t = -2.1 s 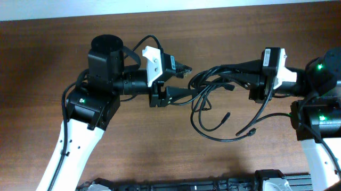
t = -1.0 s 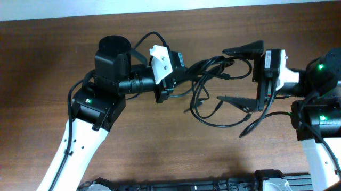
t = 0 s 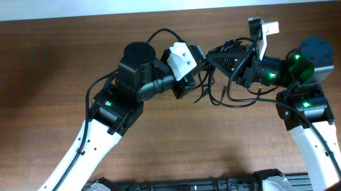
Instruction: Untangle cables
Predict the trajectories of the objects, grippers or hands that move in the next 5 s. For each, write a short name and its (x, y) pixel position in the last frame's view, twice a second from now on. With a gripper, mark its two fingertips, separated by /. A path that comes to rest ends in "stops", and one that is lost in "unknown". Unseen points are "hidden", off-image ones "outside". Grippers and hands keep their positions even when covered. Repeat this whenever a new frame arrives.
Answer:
tangled black cable bundle: (223, 72) (219, 69) (214, 67) (206, 66) (195, 63) (188, 52) (196, 56) (208, 71) (203, 57) (188, 36) (185, 31)
robot's left gripper: (207, 63)/(207, 63) (205, 60)/(205, 60) (202, 59)/(202, 59) (187, 48)/(187, 48) (186, 50)/(186, 50) (173, 33)/(173, 33) (173, 31)/(173, 31) (209, 53)/(209, 53) (201, 30)/(201, 30) (170, 24)/(170, 24) (192, 35)/(192, 35)
robot's right gripper: (208, 57)/(209, 56) (209, 54)/(209, 54) (209, 54)/(209, 54) (208, 57)/(208, 57) (208, 61)/(208, 61) (207, 66)/(207, 66) (208, 67)/(208, 67) (208, 71)/(208, 71) (209, 79)/(209, 79) (204, 68)/(200, 61) (197, 82)/(191, 66)

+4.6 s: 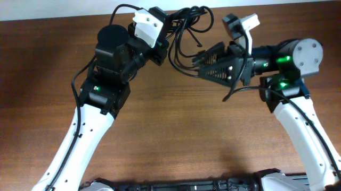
tangled black cable bundle: (185, 32) (184, 30) (183, 29) (182, 28) (198, 41) (213, 54) (220, 59) (220, 66) (221, 72) (218, 67) (215, 66)
robot's left gripper: (170, 24)/(170, 24) (196, 40)/(196, 40) (206, 43)/(206, 43) (162, 27)/(162, 27) (162, 28)/(162, 28) (203, 47)/(203, 47) (211, 52)/(211, 52) (198, 41)/(198, 41) (215, 57)/(215, 57) (211, 49)/(211, 49) (205, 44)/(205, 44)
robot's right gripper: (200, 75)/(194, 64) (207, 69)/(203, 55) (215, 58)/(211, 48) (215, 37)/(213, 32) (198, 52)/(218, 47) (200, 57)/(222, 47) (212, 51)/(212, 51) (212, 57)/(212, 57) (212, 55)/(213, 55) (201, 64)/(201, 64) (206, 63)/(220, 53)

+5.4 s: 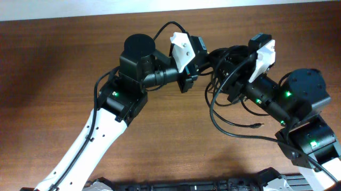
tangled black cable bundle: (223, 77) (223, 75) (222, 74) (221, 72) (218, 73) (205, 77) (191, 82) (191, 77) (191, 73) (198, 71) (212, 72)
robot's left gripper: (217, 60)/(217, 60) (213, 52)/(219, 66) (215, 58)/(216, 60) (214, 58)/(214, 58) (209, 57)/(209, 57) (196, 46)/(196, 47) (171, 38)/(189, 52) (157, 42)/(182, 58) (156, 47)/(181, 62) (162, 58)/(181, 67) (175, 64)/(196, 56)
robot's right gripper: (212, 58)/(218, 53) (214, 57)/(214, 57) (215, 56)/(216, 56) (214, 57)/(214, 57) (210, 59)/(210, 59) (205, 74)/(205, 74) (196, 74)/(203, 70) (196, 96)/(209, 93) (200, 96)/(200, 96) (206, 49)/(206, 49) (215, 36)/(216, 36)

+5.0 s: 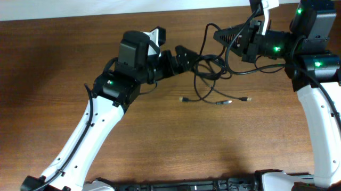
tangled black cable bundle: (212, 72) (214, 70) (214, 68) (199, 65) (189, 54) (180, 42) (189, 47) (200, 52) (213, 55) (203, 49) (176, 45)
robot's left gripper: (175, 64)/(196, 56) (193, 67)/(204, 56) (205, 71)/(211, 51) (202, 56)/(203, 52) (186, 39)/(187, 39) (169, 45)/(169, 46) (179, 54)/(179, 55) (178, 54)/(178, 55) (208, 65)/(208, 66) (199, 49)/(200, 49) (169, 45)/(169, 45)
robot's right gripper: (215, 36)/(216, 36) (216, 36)/(216, 36) (211, 32)/(211, 31) (206, 34)/(206, 34) (217, 58)/(217, 58) (215, 66)/(226, 66) (209, 66)/(220, 66) (210, 62)/(221, 61) (213, 64)/(220, 64) (218, 66)/(218, 66) (229, 72)/(229, 72)

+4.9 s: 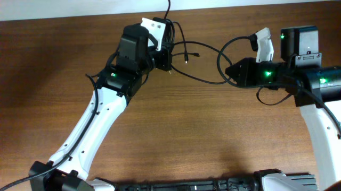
tangled black cable bundle: (177, 45) (172, 45) (207, 63) (219, 72) (217, 75) (218, 78) (212, 78) (209, 78) (207, 71) (208, 66) (214, 64)
robot's left gripper: (171, 44)/(172, 45) (168, 42)/(169, 42) (203, 63)/(203, 64) (216, 76)/(216, 77) (221, 64)/(221, 89) (206, 54)/(209, 77) (203, 57)/(207, 82) (207, 64)/(209, 79) (204, 64)/(205, 64) (199, 60)/(199, 60) (203, 58)/(203, 58)
robot's right gripper: (227, 71)/(227, 71) (231, 79)/(232, 79) (221, 71)/(233, 71) (220, 66)/(230, 64) (225, 66)/(225, 66) (226, 65)/(226, 65) (220, 65)/(220, 65) (219, 66)/(219, 66) (219, 70)/(228, 66) (221, 76)/(236, 67) (224, 72)/(231, 68)

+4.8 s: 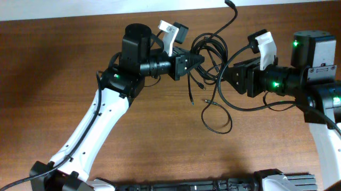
tangled black cable bundle: (211, 64) (217, 65) (212, 62) (203, 57) (195, 50) (209, 56) (214, 59) (207, 60) (200, 60) (200, 60) (212, 63)
robot's left gripper: (202, 58)/(203, 59) (210, 60)/(210, 61) (201, 58)/(201, 58) (183, 48)/(183, 48) (179, 45)/(179, 45) (203, 52)/(203, 52) (206, 54)/(207, 54) (210, 60)/(210, 61) (176, 46)/(176, 46) (175, 46)/(176, 46) (201, 53)/(201, 53)
robot's right gripper: (222, 73)/(233, 67) (225, 71)/(230, 68) (224, 68)/(225, 68) (238, 63)/(239, 63) (229, 66)/(248, 63) (230, 66)/(250, 62) (230, 63)/(251, 61) (245, 61)/(266, 66) (259, 63)/(281, 71) (242, 62)/(263, 69) (210, 64)/(224, 58)

